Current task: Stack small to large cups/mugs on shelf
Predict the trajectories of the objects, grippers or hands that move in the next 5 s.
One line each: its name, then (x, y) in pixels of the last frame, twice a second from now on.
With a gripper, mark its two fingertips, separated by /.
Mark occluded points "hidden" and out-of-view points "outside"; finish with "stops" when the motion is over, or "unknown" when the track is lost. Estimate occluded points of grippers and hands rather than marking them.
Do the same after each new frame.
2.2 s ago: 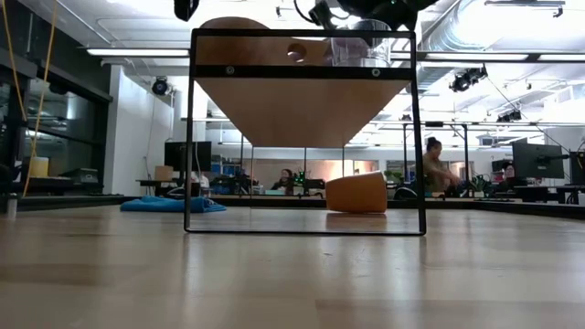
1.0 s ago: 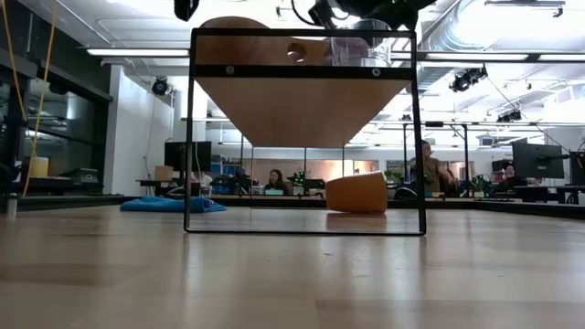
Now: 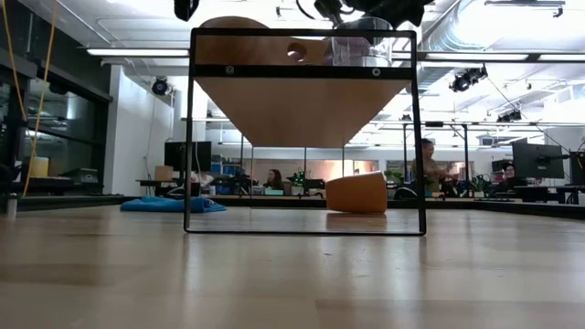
red textured cup: (333, 73) (333, 73) (333, 73) (333, 71) (332, 47) (378, 22) (487, 71) (552, 120) (569, 153) (576, 167) (578, 176)
robot's right gripper: (312, 72)/(312, 72) (312, 63)/(313, 63) (313, 55)/(313, 55) (312, 50)/(312, 50) (321, 26)/(321, 26) outside (536, 1)/(536, 1) outside outside outside outside

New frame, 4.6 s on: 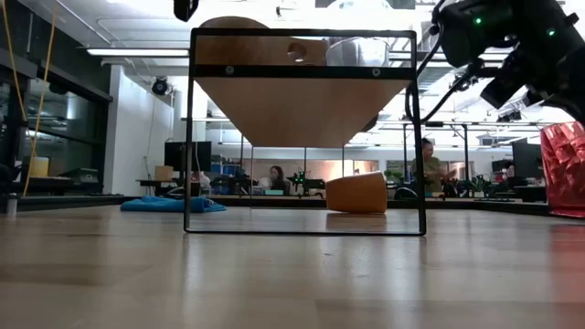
robot's left gripper: outside outside outside outside outside (285, 41)/(295, 24) (296, 66)/(308, 48) (300, 84)/(313, 68) (309, 87)/(321, 70) (314, 90)/(325, 75) (326, 66)/(327, 64)
robot's right gripper: outside outside outside (492, 26)/(487, 43) (397, 22)/(402, 38) (390, 29)/(396, 44) (390, 29)/(396, 44) (387, 27)/(394, 42) stops

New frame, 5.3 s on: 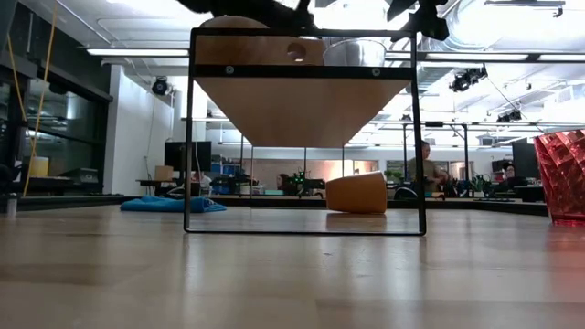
dark green cup: hidden (323, 24) (298, 14) (265, 22) (239, 29) hidden hidden hidden hidden hidden hidden
robot's left gripper: (334, 36)/(334, 36) outside outside outside (259, 15)/(259, 15) (266, 37)/(266, 37) (268, 49)/(269, 49) (271, 49)/(271, 48) (268, 53)/(273, 47) (264, 54)/(273, 45) (264, 45)/(273, 34)

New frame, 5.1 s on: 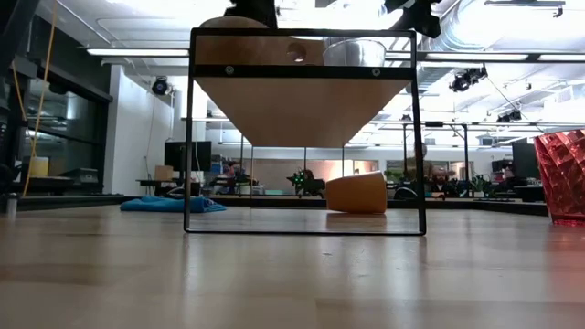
orange cup: (356, 193) (356, 193) (356, 193) (356, 193) (356, 193) (355, 193) (351, 193) (350, 194) (364, 189) (396, 171) (441, 140)
robot's left gripper: (266, 36)/(275, 23) outside outside outside outside outside stops
robot's right gripper: (379, 19)/(385, 35) (383, 21)/(388, 37) (400, 29)/(403, 44) (407, 33)/(411, 48) (393, 117)/(404, 130) (372, 165)/(383, 179) (362, 167)/(372, 182) (364, 179)/(372, 189) (365, 178)/(365, 178) (408, 161)/(408, 161) (448, 117)/(448, 117)

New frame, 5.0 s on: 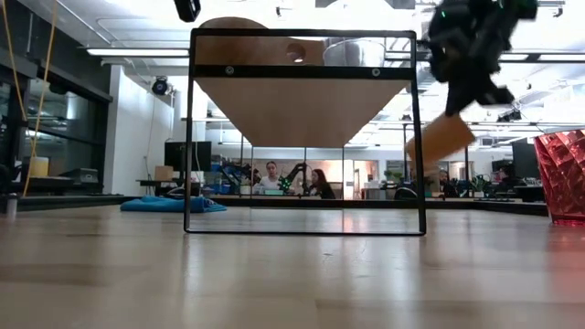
orange cup: (441, 140) hidden hidden hidden hidden (462, 133) (490, 173) (493, 184) (488, 185) (476, 185) (475, 185)
robot's right gripper: (448, 117)/(448, 117) (403, 53)/(403, 53) (366, 66)/(366, 66) (360, 65)/(360, 65) (370, 60)/(370, 60) (462, 105)/(462, 105) (490, 144)/(490, 144) (490, 157)/(490, 157) (480, 160)/(481, 160) (476, 162)/(486, 162) (464, 143)/(472, 144)

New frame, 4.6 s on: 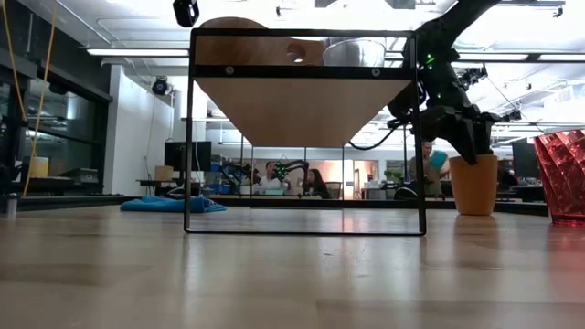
orange cup: (473, 185) (475, 185) (475, 185) (475, 185) (472, 185) (468, 159) (424, 83) (366, 5) (360, 11) hidden hidden
robot's right gripper: (476, 162)/(486, 162) (462, 135)/(471, 136) (467, 147)/(483, 148) (472, 162)/(488, 162) (473, 175)/(483, 174) (487, 167)/(487, 166) (430, 79)/(430, 79) (371, 14)/(371, 14) (371, 19)/(371, 19) (366, 71)/(366, 71) (353, 98)/(353, 98)

